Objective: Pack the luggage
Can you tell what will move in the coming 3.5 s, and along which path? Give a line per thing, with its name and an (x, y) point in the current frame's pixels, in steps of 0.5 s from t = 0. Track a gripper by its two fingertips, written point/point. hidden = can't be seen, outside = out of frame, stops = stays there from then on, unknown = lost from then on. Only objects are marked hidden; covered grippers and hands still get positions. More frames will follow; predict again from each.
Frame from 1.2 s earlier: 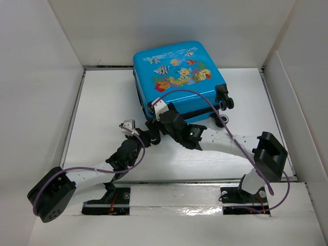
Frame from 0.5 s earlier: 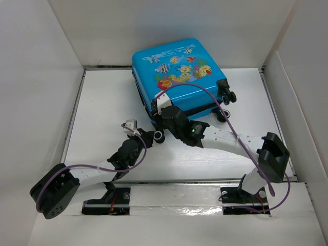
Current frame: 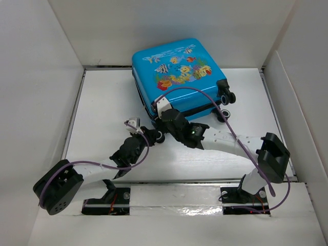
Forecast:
blue fish-print suitcase: (180, 84) (180, 84) (181, 83) (182, 85) (182, 88) (183, 90) stops
robot's left gripper: (155, 129)/(157, 129) (158, 126)/(165, 126) (157, 120)/(164, 120) (162, 119)/(165, 119) (157, 125)/(160, 125) (154, 120)/(156, 119) (117, 109)/(131, 103) (110, 112)/(123, 108)
robot's right gripper: (160, 120)/(166, 115) (163, 119)/(171, 113) (162, 121)/(169, 114) (166, 121)/(173, 113) (171, 130)/(178, 122) (177, 135)/(183, 127) (151, 151)/(151, 151) (157, 143)/(168, 123)

